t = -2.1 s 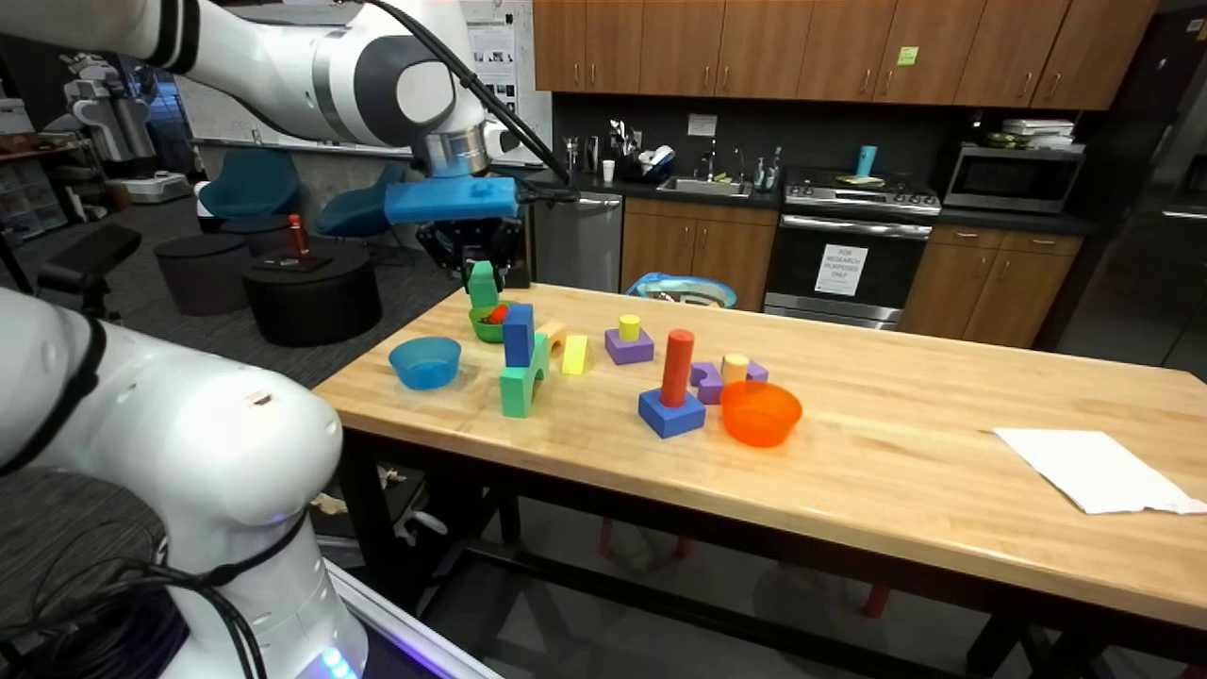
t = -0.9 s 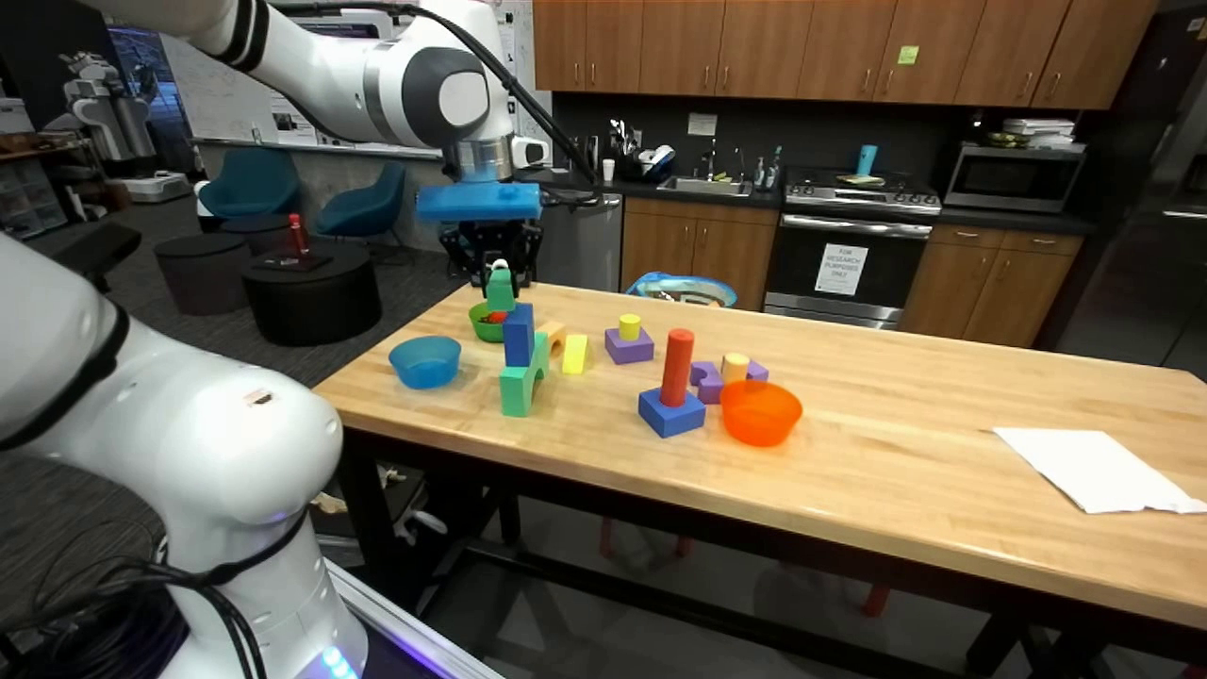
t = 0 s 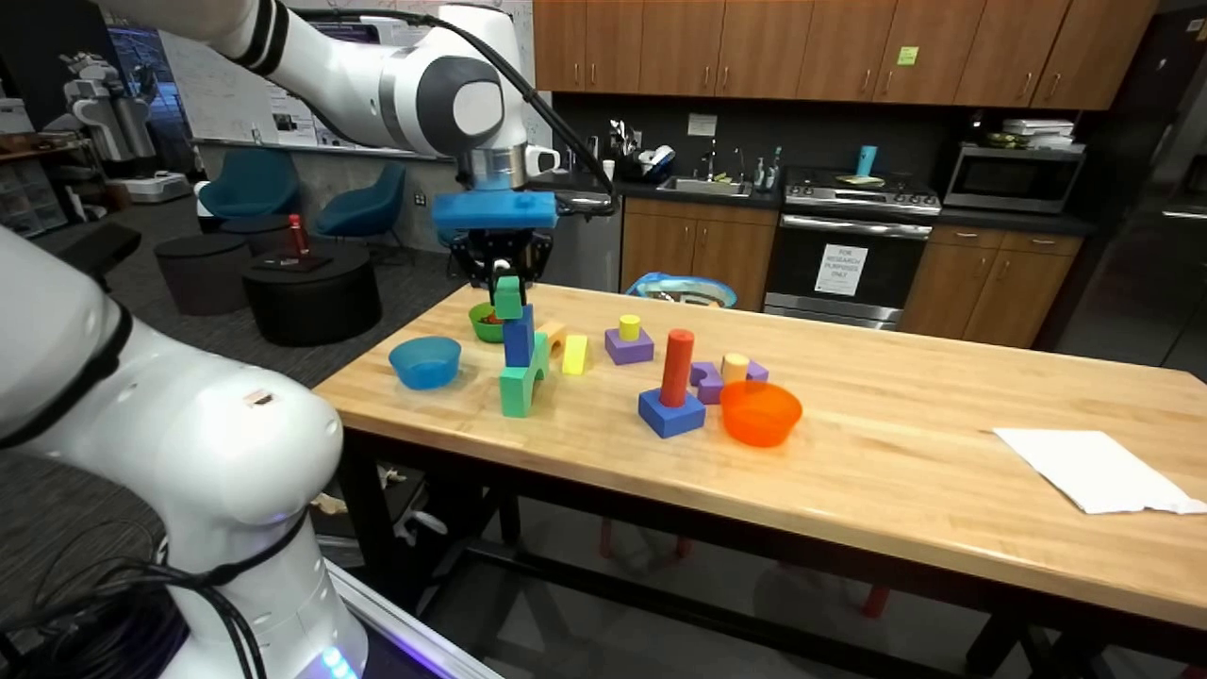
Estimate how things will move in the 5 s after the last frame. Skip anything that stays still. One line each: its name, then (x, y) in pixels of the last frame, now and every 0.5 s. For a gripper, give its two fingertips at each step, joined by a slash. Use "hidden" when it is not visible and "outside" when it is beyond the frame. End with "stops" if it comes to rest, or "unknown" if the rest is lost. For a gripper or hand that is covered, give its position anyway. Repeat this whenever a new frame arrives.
gripper: (523, 304)/(497, 304) (525, 309)/(496, 309) (538, 303)/(481, 304) (539, 288)/(480, 291) (552, 256)/(490, 263) (589, 254)/(527, 268) (634, 262)/(580, 286) (623, 275)/(580, 299) (609, 290)/(573, 312) (611, 307)/(580, 327) (609, 310)/(581, 330)

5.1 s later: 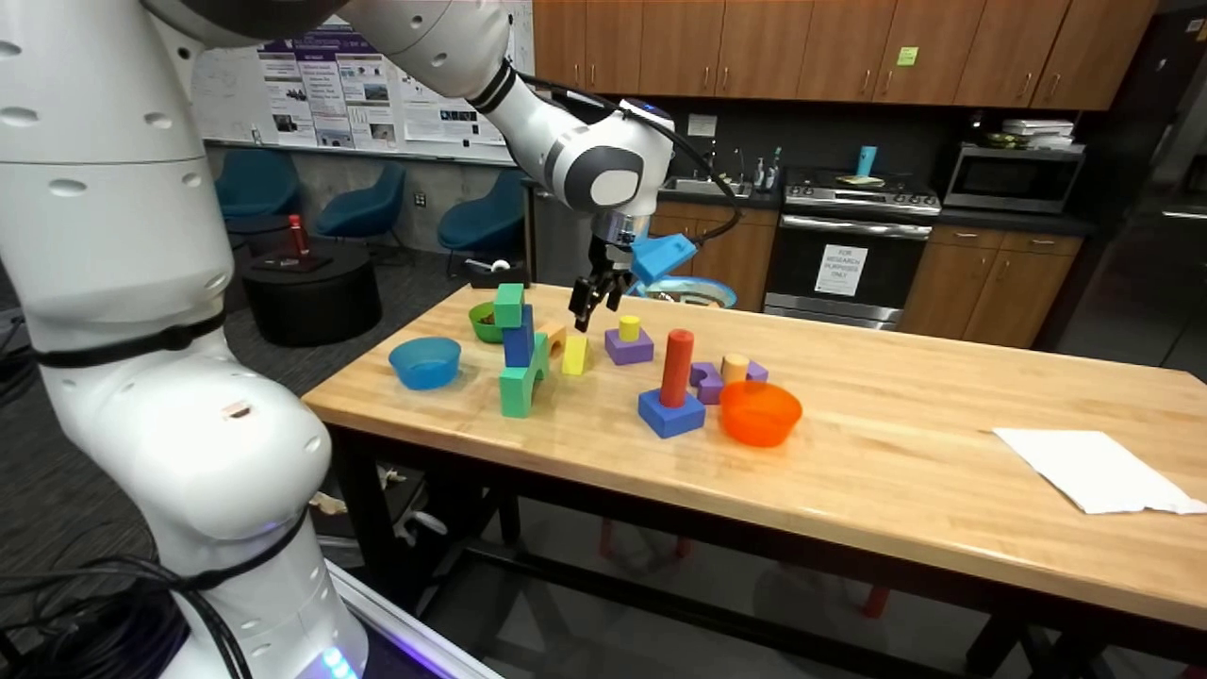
gripper: (609, 310)/(581, 330) (609, 310)/(581, 330) (610, 310)/(581, 330) (611, 318)/(583, 338) (612, 326)/(586, 346) (601, 321)/(579, 342) (583, 316)/(564, 337) stops

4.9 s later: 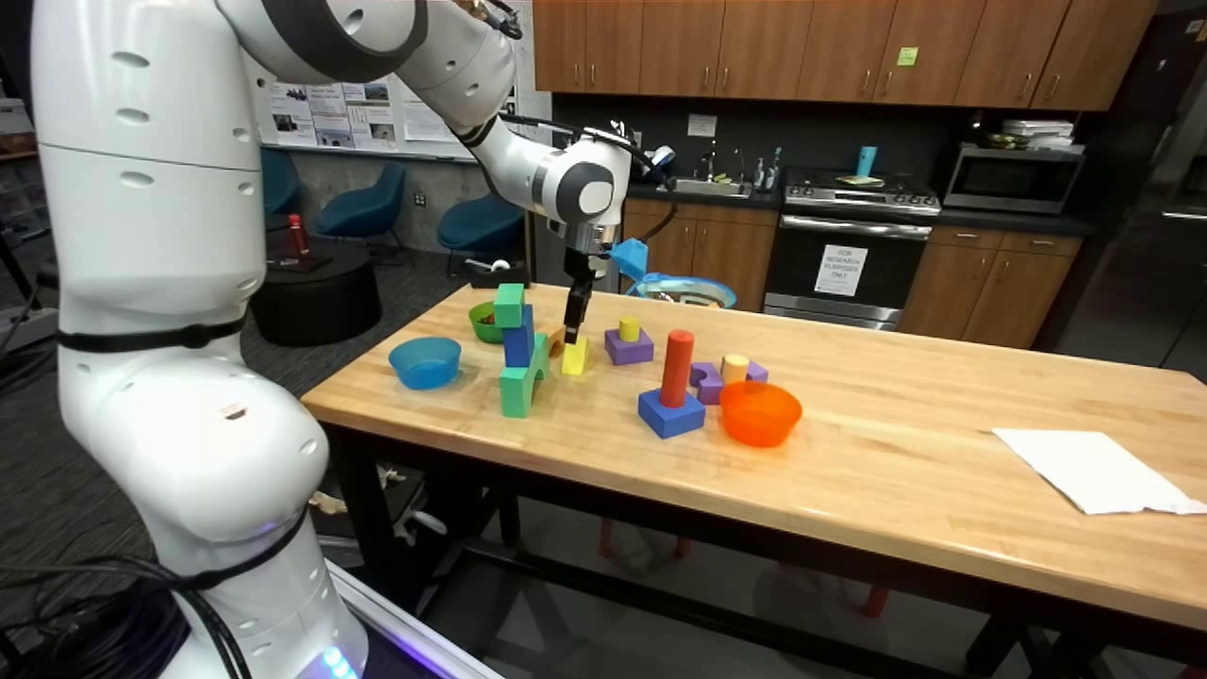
yellow wedge block: (575, 355) (575, 355) (575, 355) (576, 355) (576, 355) (578, 355) (585, 356) (602, 359) (621, 366) (640, 373) (648, 385)
gripper: (577, 322)/(570, 343) (578, 324)/(577, 343) (575, 328)/(575, 345) (575, 331)/(575, 345) (575, 337)/(575, 344) (576, 339)/(576, 340) (582, 340)/(582, 340) (601, 339)/(601, 340) (620, 341)/(620, 342) (639, 353)/(639, 354) (656, 376)/(656, 377)

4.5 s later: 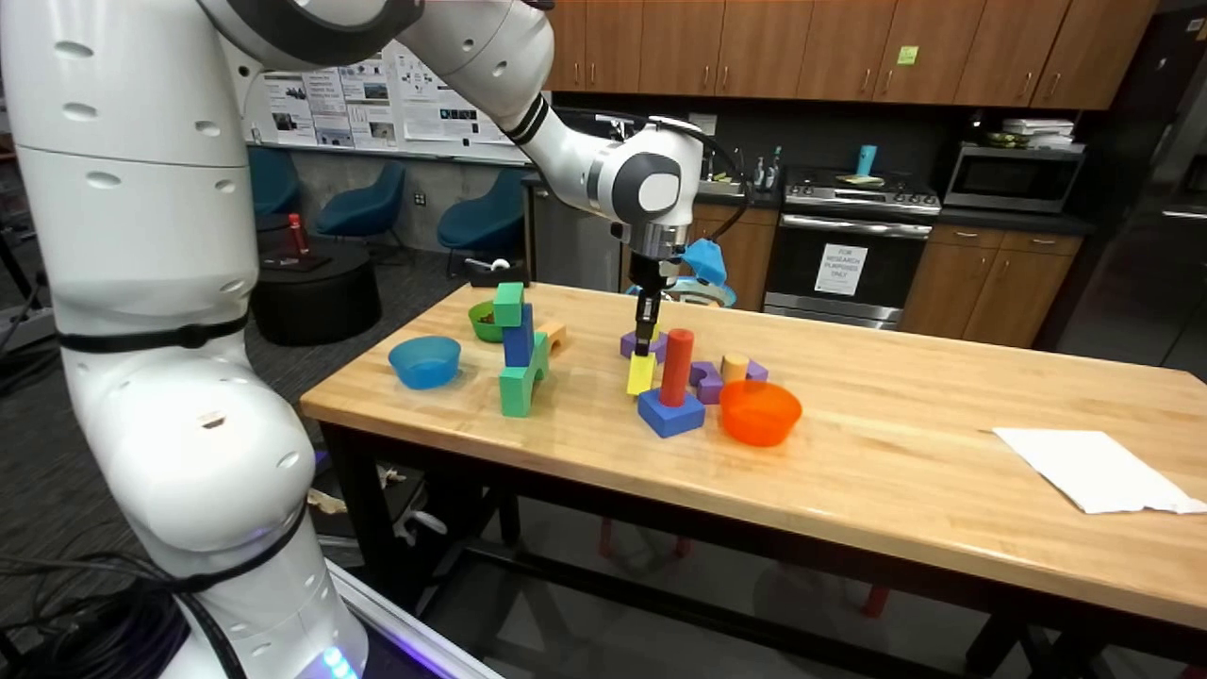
yellow wedge block: (641, 373) (648, 386) (655, 398) (652, 407) (639, 394) (635, 366) (626, 339) (607, 304) (577, 284) (545, 275) (517, 264)
blue square block: (671, 411) (680, 417) (689, 424) stops
tall red cylinder: (677, 368) (688, 373) (698, 378) stops
gripper: (641, 354)/(640, 355) (657, 377)/(657, 378) (658, 380)/(658, 381) (649, 385)/(649, 387) (634, 374)/(634, 375) (630, 346)/(630, 347) (618, 316)/(617, 317) (596, 284)/(596, 286) (562, 264)/(562, 265) (530, 258)/(530, 260) (502, 245)/(502, 246)

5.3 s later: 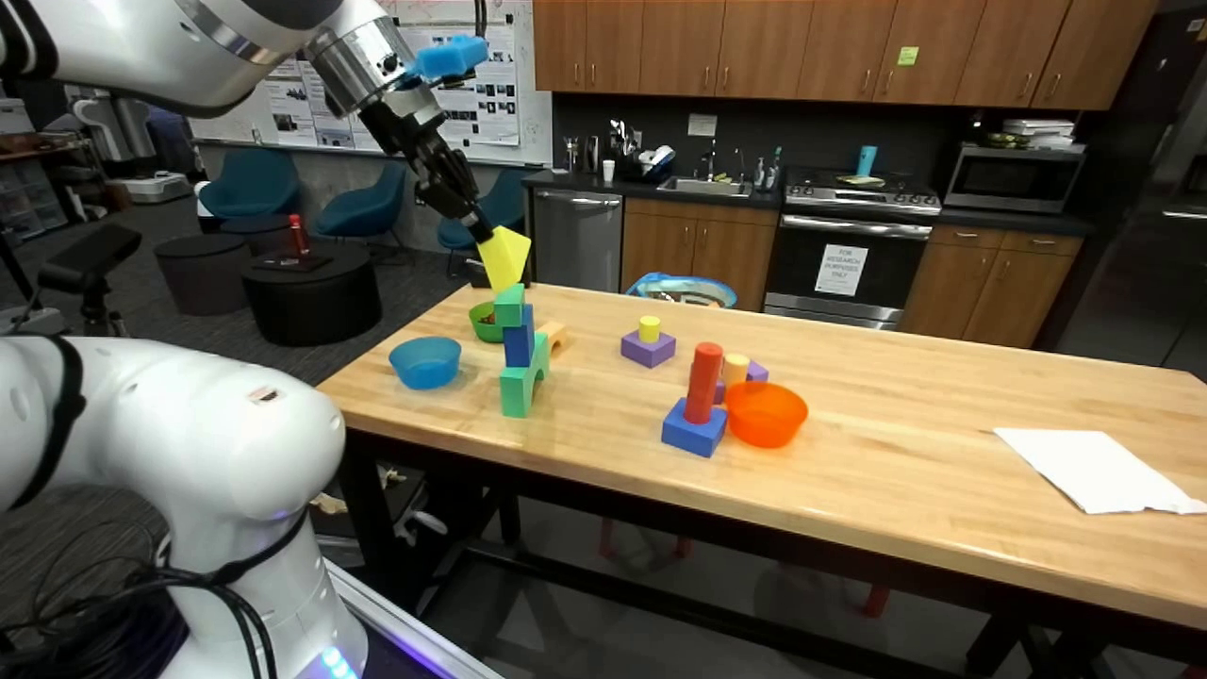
yellow wedge block: (504, 257) (478, 254) (466, 249) (484, 248) (500, 251) (504, 259) (506, 264) (509, 268) stops
gripper: (490, 238)/(489, 239) (465, 237)/(465, 238) (457, 228)/(457, 229) (475, 227)/(475, 227) (496, 229)/(496, 230) (498, 239)/(498, 240) (502, 244)/(502, 245) (506, 250)/(506, 250) stops

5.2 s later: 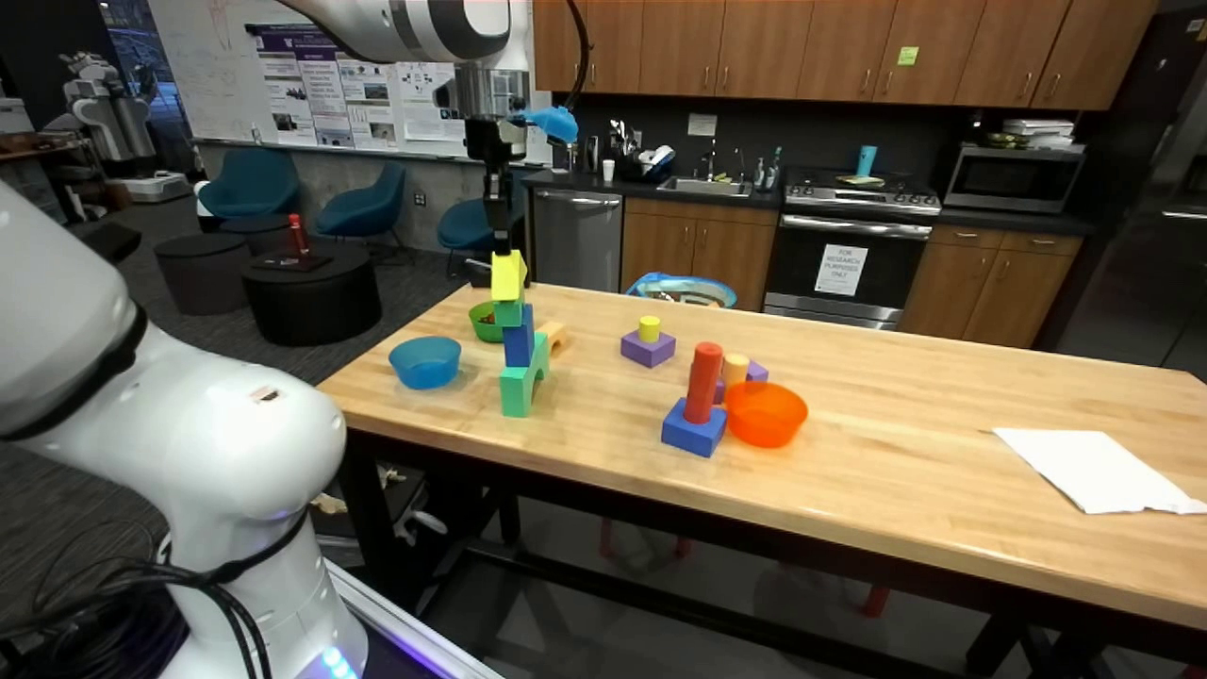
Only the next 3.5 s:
gripper: (504, 255)/(504, 256) (503, 258)/(503, 259) (502, 259)/(499, 266) (501, 249)/(496, 264) (474, 244)/(466, 264) (462, 262)/(455, 287) (469, 284)/(473, 309) (476, 258)/(486, 282)

